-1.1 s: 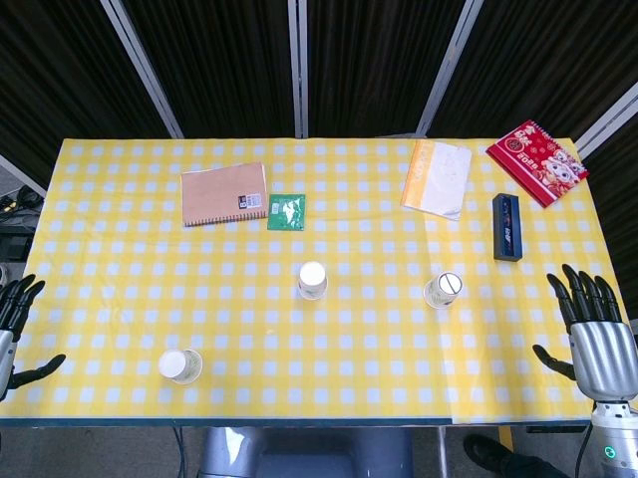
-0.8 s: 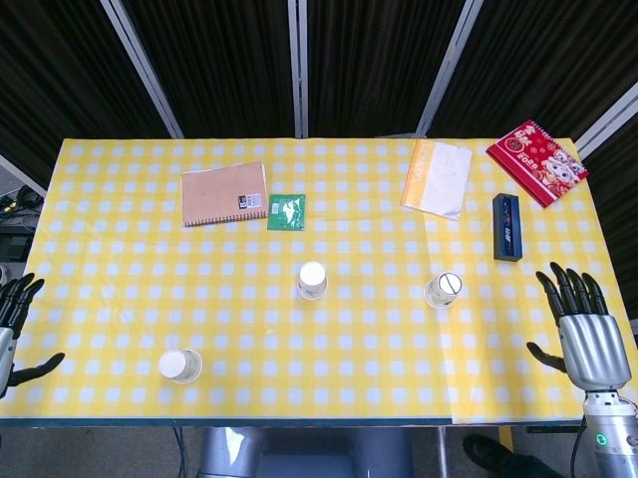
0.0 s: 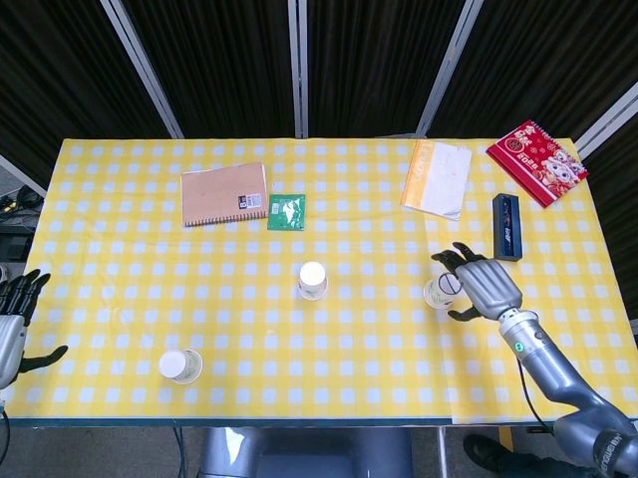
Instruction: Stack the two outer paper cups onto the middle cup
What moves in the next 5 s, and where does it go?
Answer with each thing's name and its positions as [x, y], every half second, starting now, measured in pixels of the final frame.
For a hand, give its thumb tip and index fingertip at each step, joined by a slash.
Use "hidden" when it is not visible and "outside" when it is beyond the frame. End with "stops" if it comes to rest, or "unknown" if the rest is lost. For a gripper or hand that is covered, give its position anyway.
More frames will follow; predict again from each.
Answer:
white paper cup with black line: [443, 290] [443, 290] [441, 290] [406, 276] [345, 263] [316, 271] [312, 273] stops
left robot hand: [67, 348]/[50, 275] [68, 347]/[52, 274] [70, 346]/[54, 273] [67, 345]/[50, 272] [64, 342]/[44, 269] [60, 341]/[39, 268] [58, 340]/[37, 268] [58, 340]/[35, 268] [61, 341]/[40, 269] [84, 349]/[76, 276] [140, 365]/[163, 300]
right robot hand: [449, 313]/[432, 257] [445, 305]/[431, 257] [445, 298]/[436, 269] [412, 287]/[402, 257] [352, 274]/[340, 245] [322, 281]/[306, 254] [318, 281]/[299, 253] [318, 279]/[294, 246] [345, 279]/[316, 234] [444, 287]/[422, 226] [526, 333]/[526, 262]

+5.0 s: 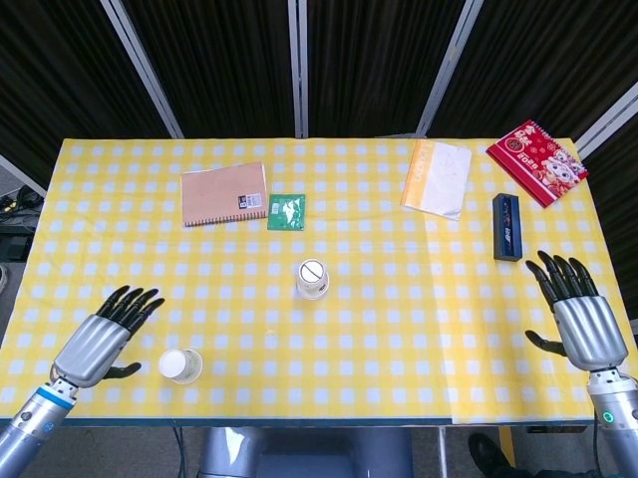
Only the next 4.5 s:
white paper cup: [180, 365] [180, 365] [181, 365] [187, 348] [223, 288] [284, 264] [308, 270] [311, 273] stops
left robot hand: [140, 365]/[163, 300] [159, 381]/[198, 329] [163, 384]/[204, 346] [175, 358]/[199, 332] [211, 300]/[233, 274] [275, 273]/[301, 247] [299, 279]/[325, 253] [301, 280]/[331, 251] [298, 280]/[340, 241] [284, 272]/[326, 225]
right robot hand: [526, 333]/[526, 262] [523, 336]/[527, 266] [523, 336]/[528, 266] [523, 335]/[530, 265] [525, 333]/[533, 263] [532, 328]/[543, 258] [538, 325]/[552, 254] stops

